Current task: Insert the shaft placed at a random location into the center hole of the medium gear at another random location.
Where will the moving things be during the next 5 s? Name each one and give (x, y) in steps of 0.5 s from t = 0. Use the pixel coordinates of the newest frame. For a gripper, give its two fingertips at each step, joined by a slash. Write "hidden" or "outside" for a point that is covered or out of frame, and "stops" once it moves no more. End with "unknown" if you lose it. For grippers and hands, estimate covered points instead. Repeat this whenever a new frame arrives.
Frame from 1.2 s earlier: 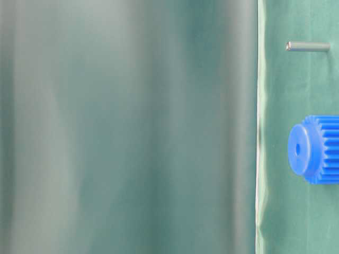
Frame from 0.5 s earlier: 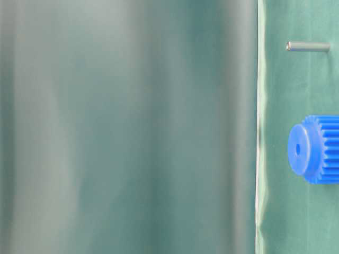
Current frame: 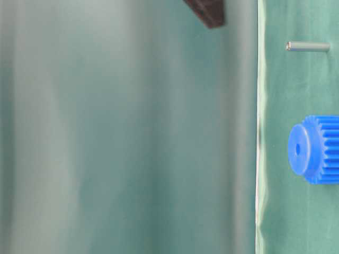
silver metal shaft: (308, 47) (308, 47) (308, 47) (307, 47) (280, 47) (258, 48) (256, 87) (257, 117) (258, 147) (270, 151) (273, 151)
black robot gripper: (221, 24)/(211, 26) (284, 47)/(267, 45) (297, 52)/(281, 50) (290, 51)/(285, 51) (261, 52)/(256, 51) (241, 52)/(237, 51) (239, 92)/(235, 91) (239, 123)/(236, 122) (240, 153)/(236, 152) (253, 161)/(250, 159) (256, 161)/(252, 159)

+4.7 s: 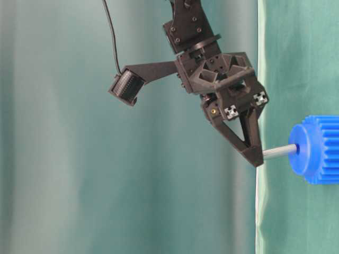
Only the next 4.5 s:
silver metal shaft: (275, 152) (272, 151) (275, 154) (277, 157) (271, 154) (264, 152) (278, 151) (303, 151) (313, 150) (316, 150)
black robot gripper: (260, 164)/(256, 161) (255, 161)/(252, 159) (258, 164)/(254, 162) (260, 167)/(256, 165) (253, 164)/(250, 162) (247, 161)/(243, 159) (261, 160)/(258, 158) (287, 159)/(283, 157) (296, 158)/(290, 154) (300, 162)/(281, 151)

